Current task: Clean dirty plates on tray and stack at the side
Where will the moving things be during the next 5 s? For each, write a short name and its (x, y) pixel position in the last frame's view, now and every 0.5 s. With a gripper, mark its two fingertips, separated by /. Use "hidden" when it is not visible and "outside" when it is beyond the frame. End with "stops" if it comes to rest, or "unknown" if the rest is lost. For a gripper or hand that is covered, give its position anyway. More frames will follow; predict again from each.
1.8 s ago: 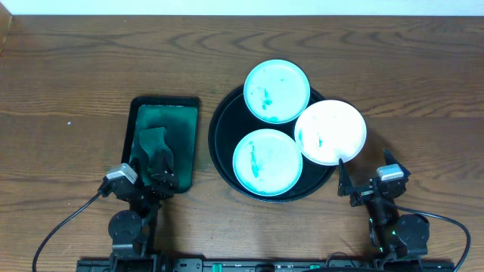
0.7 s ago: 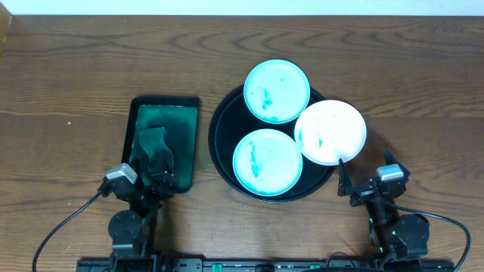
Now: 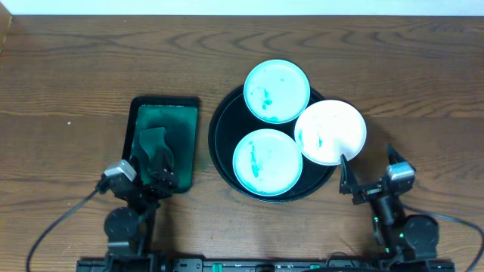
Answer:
green sponge: (157, 150) (157, 150) (157, 150) (157, 150) (157, 151) (157, 152) (155, 149) (154, 146) (154, 146) (154, 146) (172, 149)
robot's left gripper: (136, 157)/(162, 149) (128, 137)/(159, 123) (133, 146)/(169, 130) (134, 149)/(170, 132) (129, 150)/(161, 135) (143, 156)/(164, 146) (156, 154)/(158, 153) (150, 138)/(152, 137) (150, 139)/(152, 138) (150, 139)/(152, 138) (172, 132)/(174, 131)
robot's right gripper: (343, 155)/(385, 145) (332, 114)/(371, 107) (292, 150)/(314, 145) (289, 170)/(306, 168) (295, 161)/(295, 161) stops

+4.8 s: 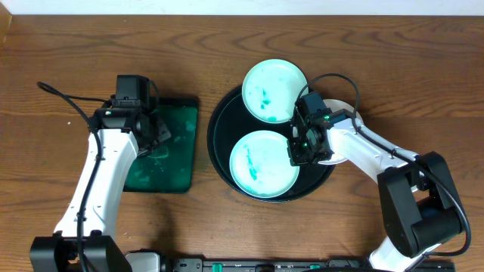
green sponge: (154, 146) (200, 154) (247, 162) (249, 162) (250, 162) (258, 161) (254, 165) (243, 167) (247, 168) (249, 168) (258, 165)
robot's left gripper: (151, 138)/(153, 137) (228, 135)/(230, 135) (249, 156)/(251, 156) (279, 165)/(281, 164) (249, 167)/(251, 167) (267, 154)/(269, 153) (244, 165)/(247, 164) (237, 165)/(251, 162) (239, 166)/(256, 164) (233, 163)/(251, 163) (253, 162)/(254, 163)

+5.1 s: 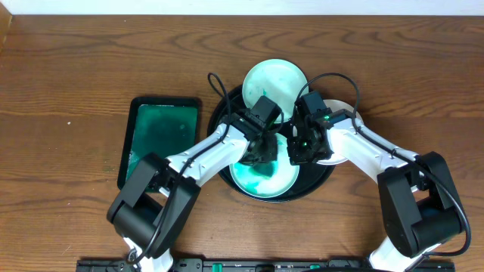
mint green plate: (264, 164) (263, 163) (262, 162) (250, 141) (237, 118) (210, 100) (167, 98) (163, 92) (196, 88) (259, 86) (332, 94)
green sponge: (262, 163) (251, 165) (240, 166) (212, 163) (181, 160) (158, 157) stops
robot's left gripper: (266, 156)/(268, 156) (265, 164)/(266, 164) (235, 162)/(236, 162) (167, 124)/(169, 123) (145, 153)/(152, 148) (126, 148)/(149, 130) (108, 157)/(133, 136) (110, 157)/(134, 136) (110, 156)/(134, 135) stops
robot's right gripper: (295, 158)/(295, 158) (295, 158)/(295, 158) (294, 158)/(294, 158) (293, 153)/(293, 153) (292, 130)/(292, 130) (234, 77)/(234, 77) (192, 83)/(192, 83) (182, 82)/(182, 82) (185, 81)/(185, 81) (223, 97)/(223, 97) (395, 95)/(395, 95)

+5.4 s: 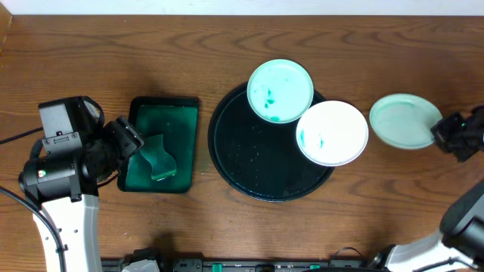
mint green plate: (406, 121) (402, 125) (402, 125) (402, 125) (402, 125) (398, 127) (392, 131) stops
white plate: (332, 133) (332, 133) (335, 130) (339, 126) (340, 125) (333, 125) (303, 137) (273, 155) stops
robot's left gripper: (114, 153)/(137, 132) (114, 152)/(137, 131) (120, 149)/(145, 131) (132, 146)/(158, 131) (144, 143)/(170, 131) (144, 143)/(170, 131) (144, 143)/(171, 131) (173, 142)/(196, 135) (148, 150)/(169, 141) (149, 162)/(162, 154) (161, 152)/(163, 151)
robot's right gripper: (435, 139)/(435, 139) (406, 122)/(419, 132) (361, 125)/(370, 127) (347, 118)/(347, 118) (346, 111)/(373, 115) (359, 136)/(363, 139) (333, 126)/(333, 126) (302, 152)/(302, 152) stops

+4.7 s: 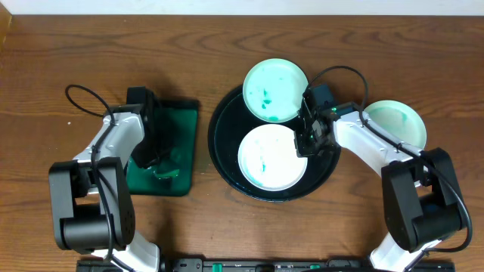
mint green plate: (275, 90) (275, 90) (275, 90) (275, 90) (287, 88) (293, 88) (294, 88) (296, 88) stops
white plate: (272, 157) (272, 157) (272, 157) (272, 157) (278, 154) (281, 152) (280, 151) (279, 151) (278, 150) stops
green sponge: (162, 163) (166, 154) (187, 147) (235, 152) (273, 153) (282, 162) (268, 165) (268, 155) (262, 151) (243, 152) (219, 154)
round black tray: (275, 140) (275, 140) (275, 140) (275, 140) (282, 137) (285, 136) stops
robot's left gripper: (160, 159)/(162, 158) (161, 141)/(163, 141) (171, 140)/(173, 139) (243, 144)/(245, 144) (280, 140)/(281, 140) (295, 161)/(296, 160) (258, 157)/(259, 157) (264, 142)/(266, 142) (295, 159)/(297, 159) (254, 156)/(255, 155) (189, 141)/(191, 140)

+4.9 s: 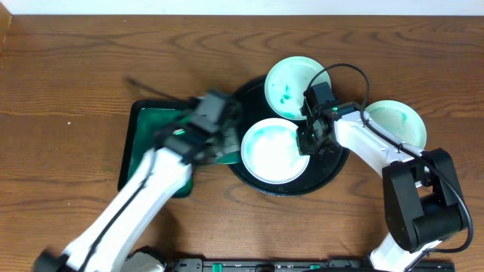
white plate: (275, 150) (272, 152) (263, 142) (217, 127) (169, 114) (161, 108) (163, 103) (193, 107) (279, 99) (388, 112) (405, 122)
green sponge: (227, 153) (190, 161) (159, 164) stops
robot's left gripper: (215, 140)/(217, 140) (146, 151)/(148, 150) (139, 153)/(164, 139) (119, 154)/(148, 138) (118, 163)/(147, 146) stops
robot's right gripper: (306, 148)/(306, 148) (303, 144)/(303, 144) (292, 127)/(292, 127) (210, 83)/(210, 83) (186, 92)/(186, 92) (177, 89)/(177, 89) (177, 92)/(177, 92) (215, 86)/(215, 86) (319, 75)/(319, 75) (434, 140)/(434, 140) (405, 121)/(420, 134)

